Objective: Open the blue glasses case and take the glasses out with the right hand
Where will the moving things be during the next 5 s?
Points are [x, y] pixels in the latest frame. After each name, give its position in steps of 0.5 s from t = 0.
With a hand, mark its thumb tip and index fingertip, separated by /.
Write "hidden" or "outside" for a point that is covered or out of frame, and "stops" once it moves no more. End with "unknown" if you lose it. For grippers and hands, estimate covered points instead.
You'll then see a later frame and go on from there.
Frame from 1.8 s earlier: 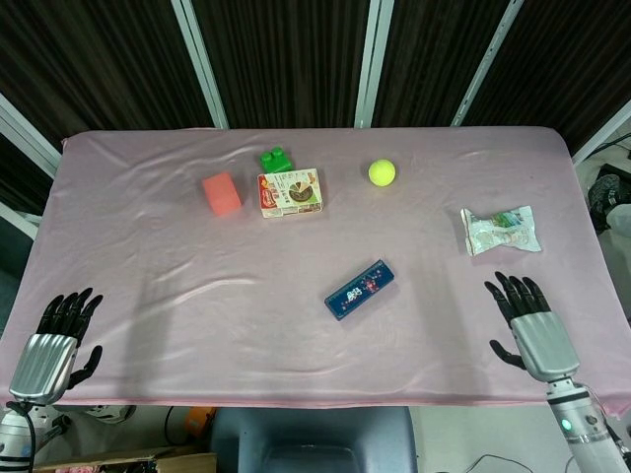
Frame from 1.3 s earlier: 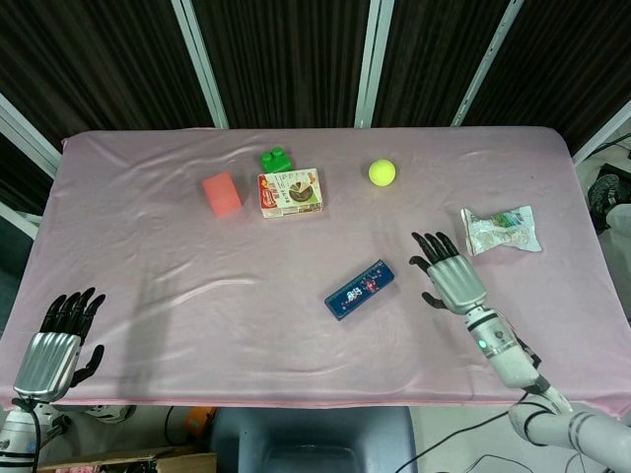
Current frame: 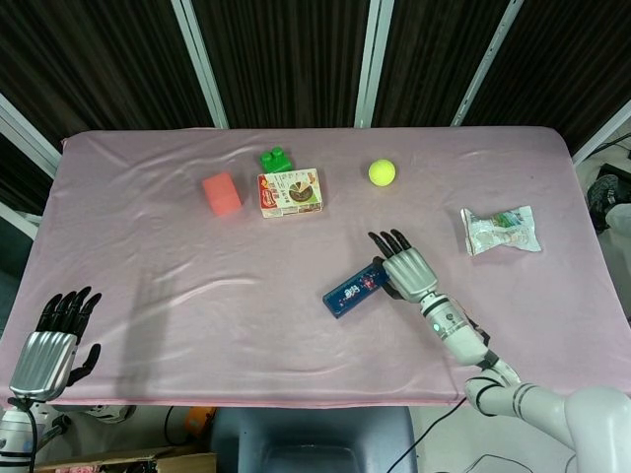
blue glasses case: [358, 289] [356, 288] [352, 287] [345, 283] [341, 279] [341, 279] [340, 288] [351, 308] [376, 314] [383, 309] [383, 309]
round wire-frame glasses: hidden hidden hidden [348, 293] [348, 293] hidden hidden [364, 305] [380, 299] [382, 293] [382, 293]
left robot hand: [98, 345]/[101, 294] [98, 346]/[101, 295] [98, 347]/[101, 295] [98, 345]/[101, 294] [99, 346]/[102, 294] [99, 348]/[103, 297] [100, 350]/[104, 299] [105, 352]/[110, 302] stops
right robot hand: [384, 285]/[375, 262] [382, 284]/[373, 261] [374, 276]/[366, 254] [355, 252]/[349, 235] [346, 276]/[329, 244] [343, 307]/[323, 276] [354, 337]/[330, 311] [393, 347]/[367, 323] [414, 318]/[396, 293] [404, 295]/[390, 271] [389, 288]/[379, 269]

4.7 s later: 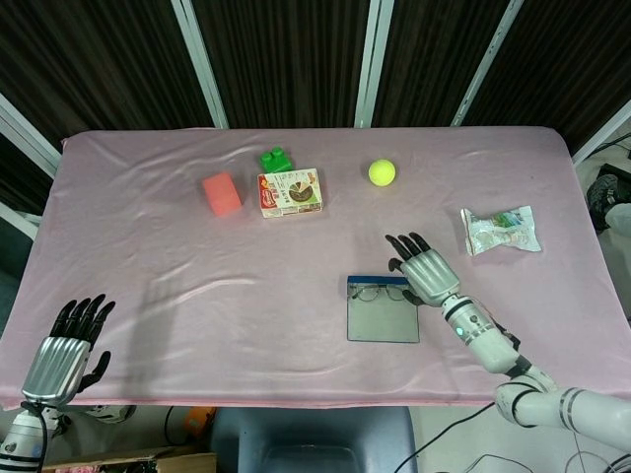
blue glasses case: [383, 309] [383, 309] [383, 309] [383, 309] [382, 309] [382, 308] [371, 294] [362, 293] [377, 272] [390, 263] [392, 262]
round wire-frame glasses: [382, 293] [382, 293] [382, 293] [382, 293] [381, 293] [381, 293] [368, 281] [366, 313] [366, 321] stops
right robot hand: [404, 292]/[391, 268] [380, 286]/[371, 270] [381, 286]/[374, 273] [381, 285]/[376, 273] [382, 285]/[376, 273] [380, 285]/[374, 273] [369, 273]/[362, 260] [359, 273]/[354, 259] [377, 250]/[372, 236] [389, 267]/[371, 226] [390, 306]/[374, 276]

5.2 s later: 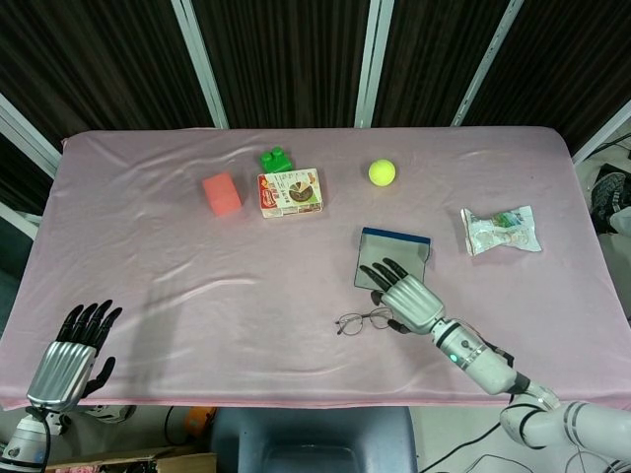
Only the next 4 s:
round wire-frame glasses: [366, 321] [366, 321] [366, 321] [367, 321] [359, 316] [317, 298] [275, 284] stops
left robot hand: [112, 358]/[121, 308] [111, 357]/[119, 308] [109, 357]/[116, 308] [108, 357]/[116, 307] [108, 357]/[116, 307] [107, 355]/[114, 305] [104, 352]/[110, 302] [102, 354]/[108, 302] [95, 353]/[99, 302]
right robot hand: [389, 322]/[376, 302] [375, 323]/[365, 308] [370, 321]/[363, 311] [367, 319]/[362, 313] [358, 313]/[354, 308] [318, 295]/[314, 289] [282, 285]/[271, 269] [294, 292]/[270, 255] [451, 337]/[440, 285]

